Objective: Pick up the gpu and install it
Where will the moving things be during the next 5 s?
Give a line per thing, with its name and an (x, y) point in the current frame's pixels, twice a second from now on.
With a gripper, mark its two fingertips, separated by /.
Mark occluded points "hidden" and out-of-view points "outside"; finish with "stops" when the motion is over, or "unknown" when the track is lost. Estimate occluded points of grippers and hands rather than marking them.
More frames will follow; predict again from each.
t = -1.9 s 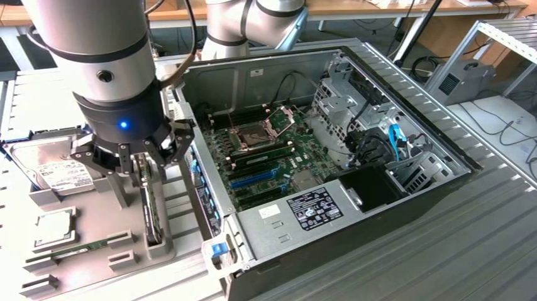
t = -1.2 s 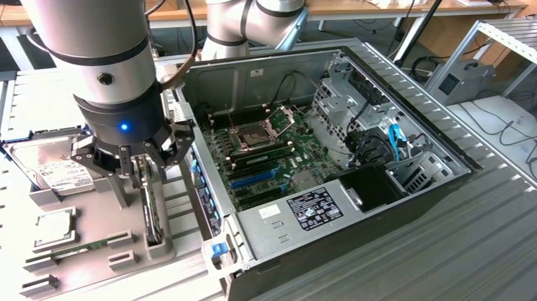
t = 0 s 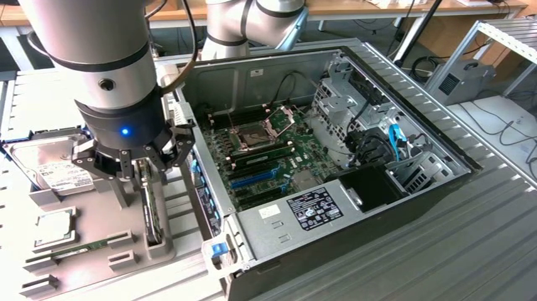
gripper: (164, 181)/(141, 186) (164, 182)/(141, 187) (164, 184)/(141, 189) (164, 186)/(141, 191) (163, 188)/(140, 193) (160, 189)/(137, 194) (160, 189)/(137, 195) (159, 190)/(137, 195) (159, 191)/(137, 196) stops

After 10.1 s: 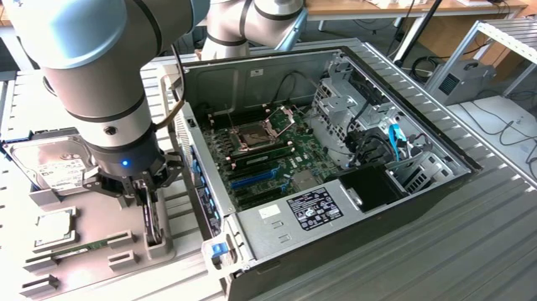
gripper: (155, 198)/(145, 200) (155, 197)/(144, 200) (155, 197)/(144, 199) (154, 196)/(144, 198) (154, 196)/(144, 198) (154, 195)/(144, 197) (154, 193)/(143, 196) (152, 188)/(141, 191) stops

